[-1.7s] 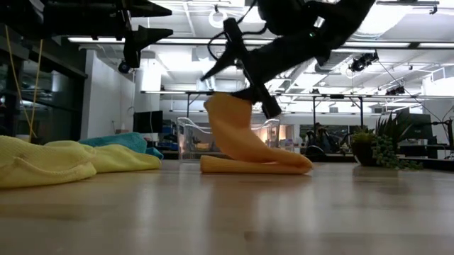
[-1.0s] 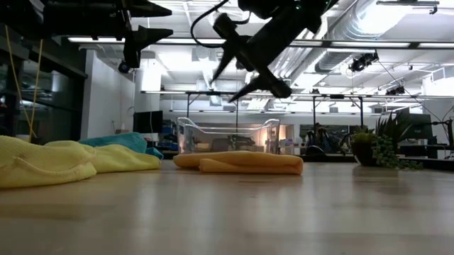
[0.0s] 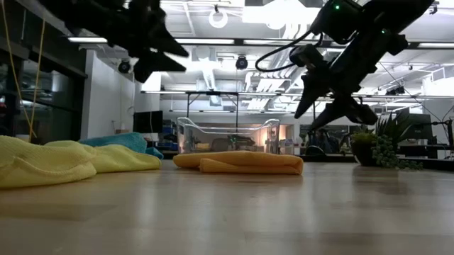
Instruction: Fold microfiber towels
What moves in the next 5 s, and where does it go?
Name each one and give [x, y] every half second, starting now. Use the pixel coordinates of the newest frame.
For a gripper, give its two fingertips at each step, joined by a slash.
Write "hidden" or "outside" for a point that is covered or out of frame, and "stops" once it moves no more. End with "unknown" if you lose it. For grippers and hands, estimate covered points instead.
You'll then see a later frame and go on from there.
orange microfiber towel: [240, 162] [240, 162] [240, 162] [240, 162] [240, 162] [242, 161] [258, 156] [282, 149] [300, 145] [312, 144] [320, 150]
robot's left gripper: [185, 73]/[188, 61] [188, 85]/[189, 72] [172, 14]/outside [169, 16]/outside [169, 16]/outside [169, 16]/[169, 0] [169, 16]/[169, 1] [169, 17]/[169, 1] [169, 17]/[169, 1] [169, 17]/[169, 1] [186, 69]/[189, 57]
robot's right gripper: [295, 119]/[306, 131] [262, 119]/[273, 131] [237, 148]/[250, 154] [242, 150]/[255, 156] [237, 153]/[250, 159] [244, 155]/[245, 155] [285, 111]/[285, 111] [325, 98]/[325, 98] [350, 92]/[350, 92] [379, 89]/[379, 89] [374, 99]/[374, 99]

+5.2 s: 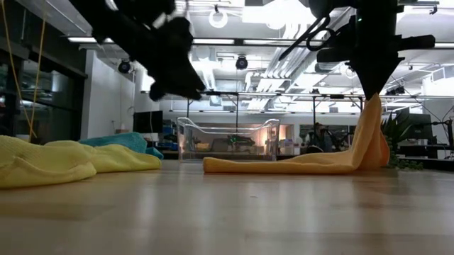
orange microfiber towel: [323, 152] [318, 152] [299, 148] [281, 144] [276, 151] [275, 155] [276, 159] [278, 162] [279, 164] [283, 164] [283, 164]
robot's left gripper: [203, 100]/[206, 94] [218, 167]/[218, 167] [220, 171]/[220, 170] [220, 168]/[220, 168] [216, 151]/[216, 151] [194, 110]/[194, 110] [177, 24]/[177, 24] outside stops
robot's right gripper: [373, 99]/[373, 99] [358, 101]/[358, 101] [282, 82]/[282, 82] [263, 105]/[263, 105] [248, 123]/[248, 123] [247, 123]/[258, 130] [237, 120]/[253, 130] [225, 140]/[240, 145] [217, 156]/[232, 158] [221, 165]/[236, 165] [228, 164]/[233, 164]

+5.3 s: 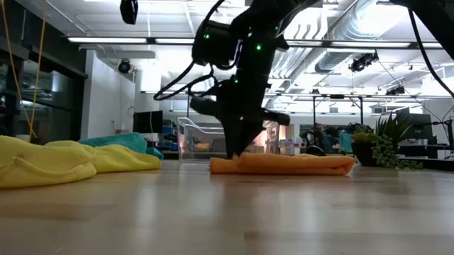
orange microfiber towel: [283, 164] [260, 161] [250, 160] [251, 161] [253, 161] [253, 161] [253, 161] [253, 161] [276, 161] [351, 160] [346, 154]
robot's right gripper: [230, 154]/[234, 154] [213, 141]/[214, 141] [202, 136]/[203, 136] [206, 141]/[207, 141] [215, 138]/[230, 142] [326, 136]/[341, 135] [304, 135]/[323, 147] [281, 161]/[303, 171] [318, 168]/[320, 168] [387, 146]/[387, 146] [354, 131]/[354, 131]

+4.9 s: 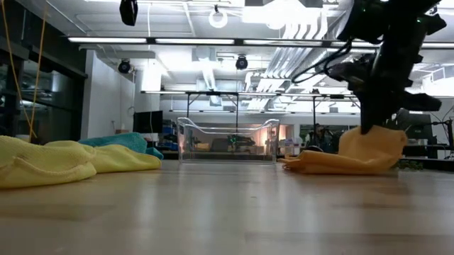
orange microfiber towel: [351, 155] [326, 151] [328, 149] [331, 152] [328, 154] [325, 154] [323, 155] [320, 157] [318, 156] [318, 156] [311, 159]
robot's left gripper: outside outside [212, 61]/[212, 61] [241, 129]/[241, 129] [266, 158]/[266, 158] [274, 170]/[274, 170] [278, 170]/[278, 170] [277, 170]/[277, 170] [262, 167]/[262, 167] [231, 80]/[231, 80] [193, 55]/[193, 55]
robot's right gripper: [363, 135]/[363, 135] [343, 129]/[343, 129] [349, 122]/[349, 122] [342, 132]/[342, 132] [338, 135]/[338, 135] [329, 130]/[329, 130] [312, 140]/[312, 140] [298, 134]/[304, 138] [312, 108]/[337, 123] [311, 113]/[336, 130] [309, 141]/[311, 141]

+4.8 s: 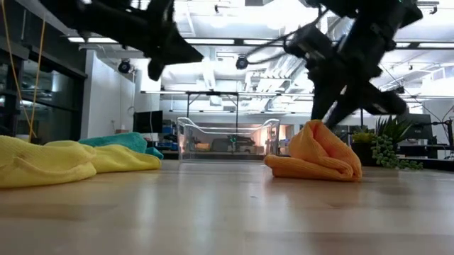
orange microfiber towel: [318, 156] [304, 162] [302, 161] [301, 160] [301, 160] [298, 160] [295, 157] [303, 149] [283, 137] [253, 124] [223, 111]
robot's left gripper: [201, 59]/[201, 59] [192, 58]/[192, 58] [192, 58]/[192, 58] [192, 59]/[192, 59] [192, 59]/[192, 59] outside outside stops
robot's right gripper: [312, 128]/[317, 131] [283, 153]/[283, 154] [295, 124]/[296, 125] [351, 130]/[372, 140] [321, 159]/[355, 175] [297, 160]/[326, 175] [307, 169]/[313, 172] [309, 148]/[310, 148] [284, 87]/[284, 87] [248, 62]/[248, 62] [223, 93]/[223, 93]

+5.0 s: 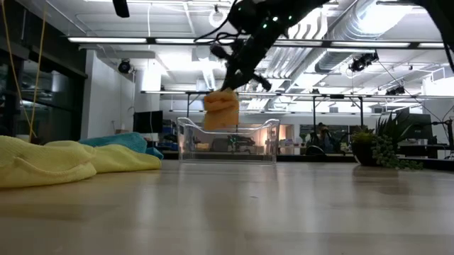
orange microfiber towel: [221, 110] [207, 129] [200, 136] [202, 141] [204, 149] [203, 150] [204, 151] [206, 151] [211, 151] stops
robot's right gripper: [220, 94]/[220, 94] [206, 113]/[206, 113] [211, 122]/[211, 122] [208, 127]/[208, 127] [207, 143]/[207, 143] [212, 147]/[212, 147] [210, 145]/[212, 147] [214, 143]/[223, 148] [227, 135]/[236, 139] [216, 119]/[217, 120] [219, 119]/[219, 119]

